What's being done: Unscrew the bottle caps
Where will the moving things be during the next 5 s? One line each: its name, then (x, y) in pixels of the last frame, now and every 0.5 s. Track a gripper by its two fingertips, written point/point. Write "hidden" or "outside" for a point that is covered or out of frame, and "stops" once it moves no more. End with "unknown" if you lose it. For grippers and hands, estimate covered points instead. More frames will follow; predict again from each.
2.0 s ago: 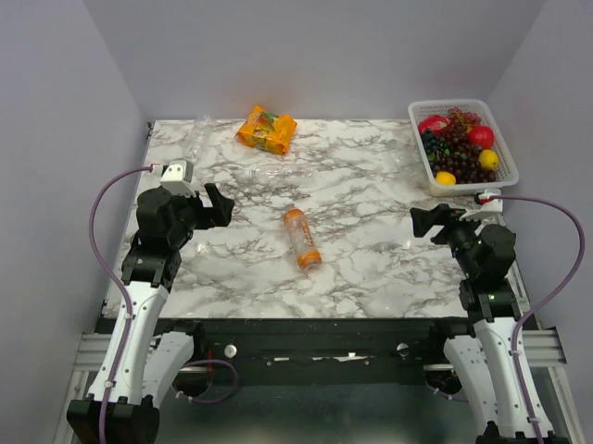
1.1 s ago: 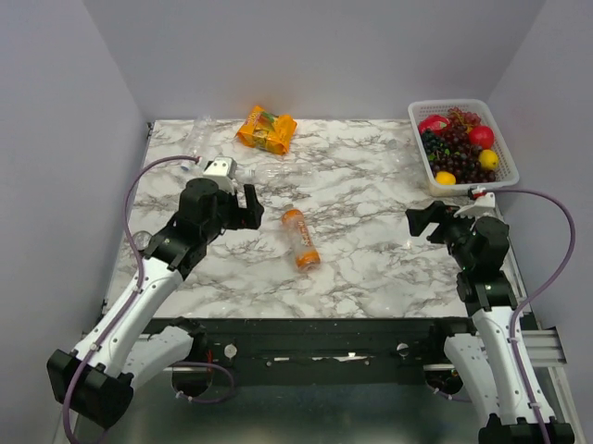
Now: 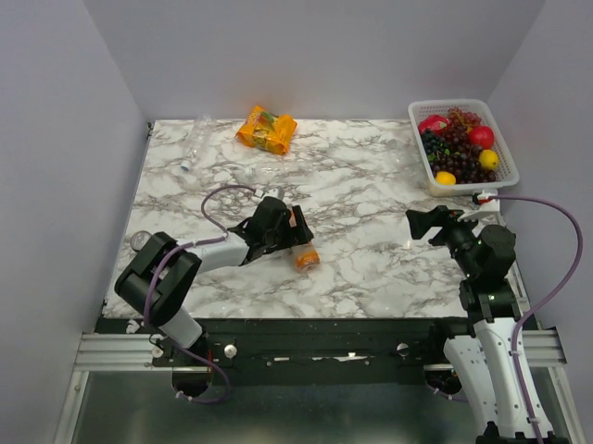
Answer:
orange-labelled plastic bottle: (301, 239) (315, 232) (311, 232) (313, 214) (301, 234) (301, 244) (302, 247) (304, 253) (311, 265) (311, 271) (310, 276)
white bottle cap: (289, 207) (311, 200) (316, 199) (338, 172) (331, 194) (332, 205) (333, 208) (335, 213) (340, 223) (342, 229) (344, 235)
robot's left gripper: (288, 240)/(312, 234) (307, 228)/(323, 225) (307, 229)/(319, 230) (313, 206)/(325, 218) (296, 226)/(308, 240) (302, 230)/(313, 245) (304, 233)/(315, 248) (305, 231)/(323, 261) (322, 246)/(330, 274) (330, 256)/(334, 273) (334, 269)/(333, 281)
robot's right gripper: (409, 210)/(436, 211) (410, 210)/(437, 211) (407, 211)/(434, 212) (390, 197)/(409, 195) (349, 201)/(360, 198) (337, 204)/(346, 202) (333, 207)/(336, 206) (335, 211)/(337, 209) (338, 220)/(339, 217) (341, 222)/(341, 218) (343, 233)/(342, 228)

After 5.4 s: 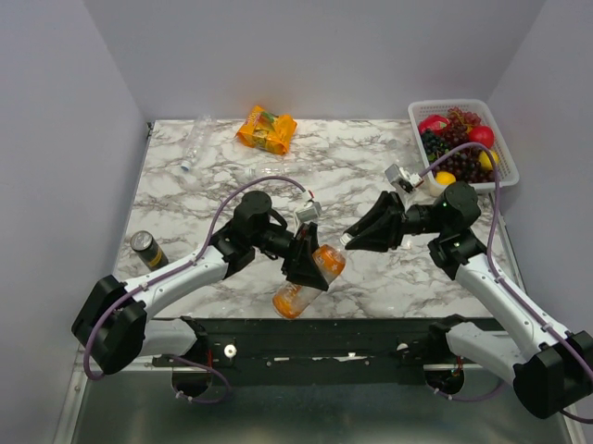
orange-labelled plastic bottle: (309, 280) (308, 274) (305, 261) (299, 256) (297, 255) (296, 255) (294, 257) (296, 262) (303, 272) (305, 275) (301, 266)
white bottle cap: (346, 240) (343, 234) (338, 222) (331, 215) hidden hidden hidden hidden (330, 228) (333, 233) hidden
robot's left gripper: (333, 277)/(329, 287) (332, 258)/(333, 272) (314, 240)/(323, 255) (301, 238)/(314, 253) (299, 238)/(312, 253) (298, 239)/(311, 253) (298, 240)/(310, 255) (308, 248)/(317, 263) (324, 270)/(324, 284) (325, 259)/(327, 274) (312, 240)/(321, 254)
robot's right gripper: (346, 243)/(344, 236) (344, 244)/(343, 220) (348, 226)/(359, 212) (347, 211)/(359, 208) (328, 215)/(338, 214) (322, 213)/(329, 213) (323, 215)/(326, 215) (325, 218)/(327, 215) (328, 234)/(328, 228) (330, 246)/(331, 224) (341, 229)/(353, 215)

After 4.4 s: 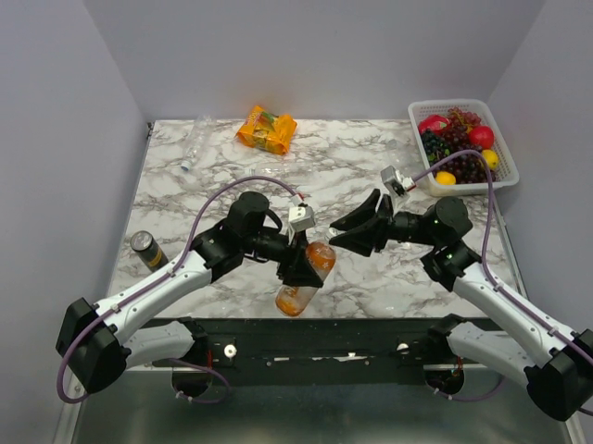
orange-labelled plastic bottle: (306, 277) (302, 268) (299, 259) (296, 251) (297, 253) (297, 253) (299, 257) (307, 273) (313, 285) (310, 270) (308, 258)
robot's left gripper: (324, 269)/(324, 284) (316, 242)/(324, 257) (298, 233)/(311, 247) (299, 235)/(312, 249) (301, 239)/(313, 253) (300, 239)/(313, 254) (302, 242)/(314, 256) (314, 263)/(321, 279) (324, 279)/(324, 295) (320, 261)/(324, 277) (305, 238)/(316, 251)
robot's right gripper: (330, 240)/(330, 226) (338, 239)/(346, 219) (343, 214)/(355, 209) (324, 218)/(335, 214) (318, 218)/(328, 215) (316, 219)/(325, 216) (319, 218)/(324, 216) (319, 235)/(322, 229) (324, 247)/(324, 239) (326, 246)/(335, 225) (335, 223)/(346, 214)

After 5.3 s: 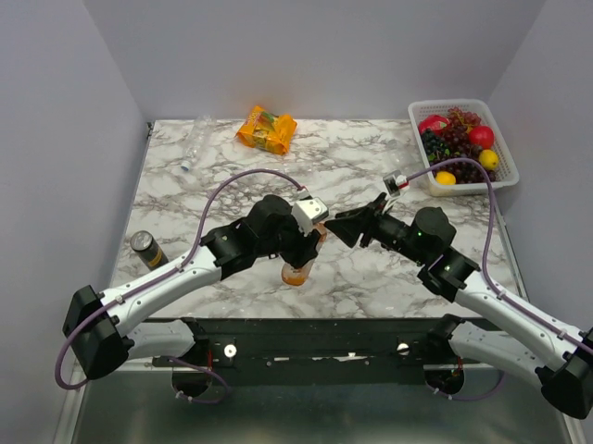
orange-labelled plastic bottle: (306, 253) (306, 256) (307, 258) (309, 265) (311, 275) (306, 280) (305, 271) (299, 255) stops
white bottle cap: hidden hidden hidden hidden (329, 229) (333, 237) (334, 232) (326, 215) (323, 212) hidden hidden
robot's left gripper: (307, 241)/(318, 255) (308, 245)/(319, 259) (309, 247)/(320, 261) (314, 252)/(322, 266) (323, 270)/(323, 285) (323, 276)/(322, 290) (323, 266)/(324, 280) (308, 242)/(317, 256) (303, 240)/(314, 253) stops
robot's right gripper: (326, 221)/(335, 214) (320, 218)/(332, 212) (317, 215)/(324, 212) (320, 216)/(325, 213) (320, 232)/(322, 225) (325, 242)/(326, 234) (326, 255)/(331, 230) (342, 227)/(356, 213) (328, 217)/(341, 211) (321, 217)/(331, 212) (318, 218)/(327, 213)

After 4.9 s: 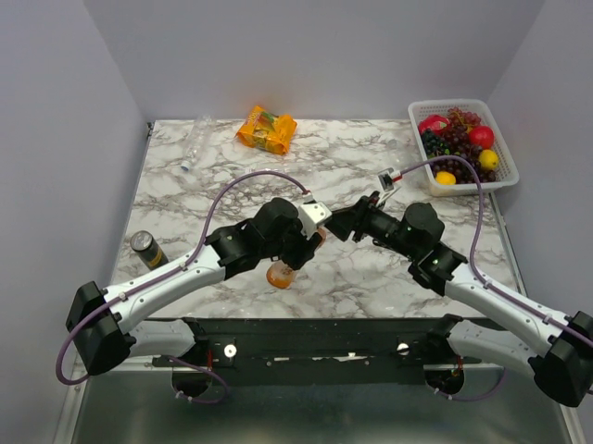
orange-labelled plastic bottle: (297, 256) (298, 257) (300, 265) (301, 275) (300, 273) (297, 262) (294, 252) (295, 254) (296, 258) (298, 260) (301, 270)
white bottle cap: hidden hidden hidden (332, 236) (330, 230) (326, 220) (322, 211) hidden hidden hidden hidden
robot's left gripper: (303, 242)/(314, 256) (304, 245)/(314, 259) (307, 249)/(316, 262) (318, 268)/(320, 281) (322, 271)/(322, 285) (313, 249)/(319, 262) (298, 239)/(309, 251) (299, 243)/(309, 255) (300, 246)/(311, 259) (304, 248)/(314, 261) (311, 260)/(318, 273)
robot's right gripper: (318, 218)/(328, 213) (318, 217)/(325, 214) (317, 217)/(322, 213) (323, 234)/(323, 226) (329, 248)/(327, 226) (340, 242)/(344, 221) (341, 216)/(352, 209) (322, 223)/(332, 219) (317, 223)/(327, 220) (319, 219)/(324, 217) (318, 225)/(320, 220)

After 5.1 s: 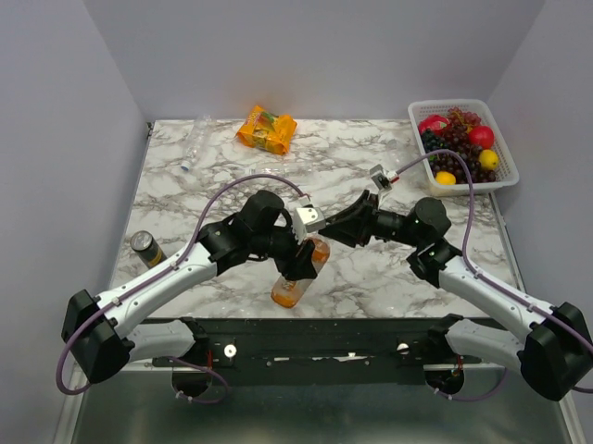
orange-labelled plastic bottle: (301, 271) (304, 284) (307, 272) (301, 263) (296, 256) (296, 256) (296, 258) (297, 263) (306, 277) (304, 264) (285, 233)
white bottle cap: hidden (334, 241) (336, 232) (332, 223) hidden hidden hidden hidden hidden hidden hidden
robot's left gripper: (313, 263)/(318, 276) (320, 279)/(321, 291) (320, 265)/(323, 279) (306, 244)/(315, 257) (300, 244)/(311, 256) (299, 244)/(309, 256) (301, 247)/(311, 259) (306, 252)/(314, 265) (320, 270)/(324, 283) (315, 252)/(321, 266) (290, 220)/(302, 232)
robot's right gripper: (319, 229)/(321, 223) (328, 245)/(326, 236) (335, 248)/(335, 228) (344, 226)/(352, 214) (328, 220)/(338, 215) (317, 223)/(327, 219) (320, 220)/(326, 218) (319, 219)/(324, 216) (324, 229)/(325, 222) (354, 209)/(361, 205) (353, 238)/(361, 237)

